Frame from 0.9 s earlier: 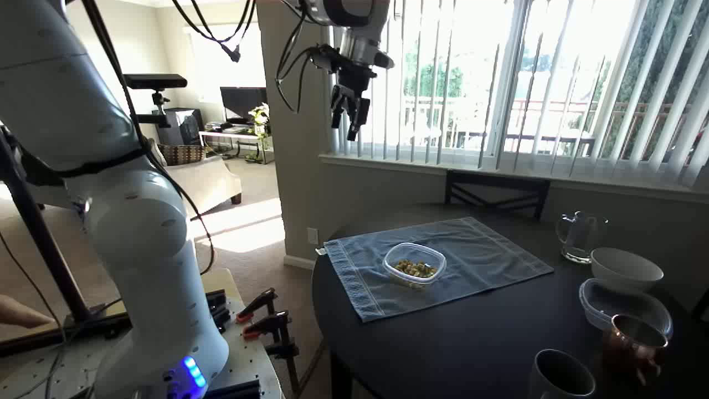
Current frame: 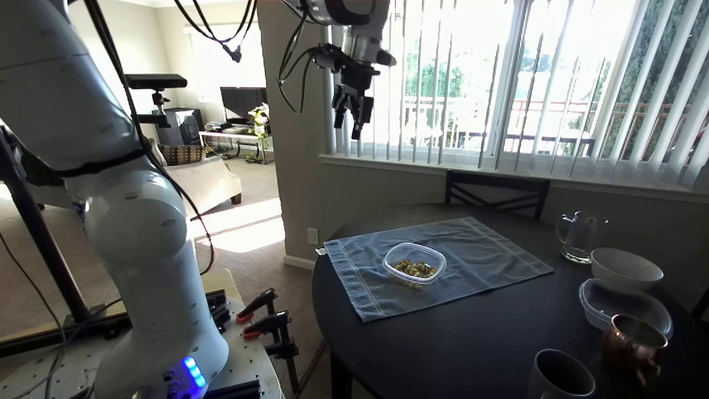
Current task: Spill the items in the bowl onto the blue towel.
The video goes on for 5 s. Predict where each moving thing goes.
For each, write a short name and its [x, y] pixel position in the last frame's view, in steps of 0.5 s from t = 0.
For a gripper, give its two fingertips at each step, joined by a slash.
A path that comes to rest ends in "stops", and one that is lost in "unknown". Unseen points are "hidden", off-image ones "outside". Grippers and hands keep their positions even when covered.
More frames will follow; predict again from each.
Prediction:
clear plastic bowl: [414, 265] [414, 265] [414, 265] [414, 265] [414, 265] [414, 265] [417, 265] [414, 264] [415, 225] [418, 185] [415, 193]
gold wrapped candies: [414, 269] [414, 269] [414, 269] [414, 269] [414, 269] [414, 269] [416, 270] [414, 270] [414, 234] [416, 196] [410, 214]
gripper: [354, 140]/[339, 130] [382, 156]/[362, 151] [392, 219]/[374, 216] [399, 234]/[382, 230] [404, 245]/[388, 241] [402, 257]/[388, 253] [402, 255]/[396, 254] [402, 253]/[400, 253] [409, 208]/[408, 207] [411, 158]/[411, 157] [401, 155]/[401, 153]

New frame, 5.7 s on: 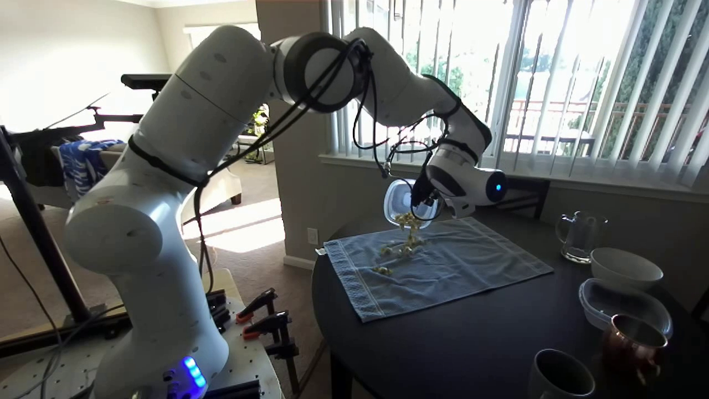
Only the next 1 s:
clear plastic bowl: [411, 204] [419, 203] [432, 186]
gold wrapped candies: [402, 238] [404, 255] [407, 255]
gripper: [420, 188]/[421, 186] [428, 189]/[429, 187] [440, 172]/[441, 169]

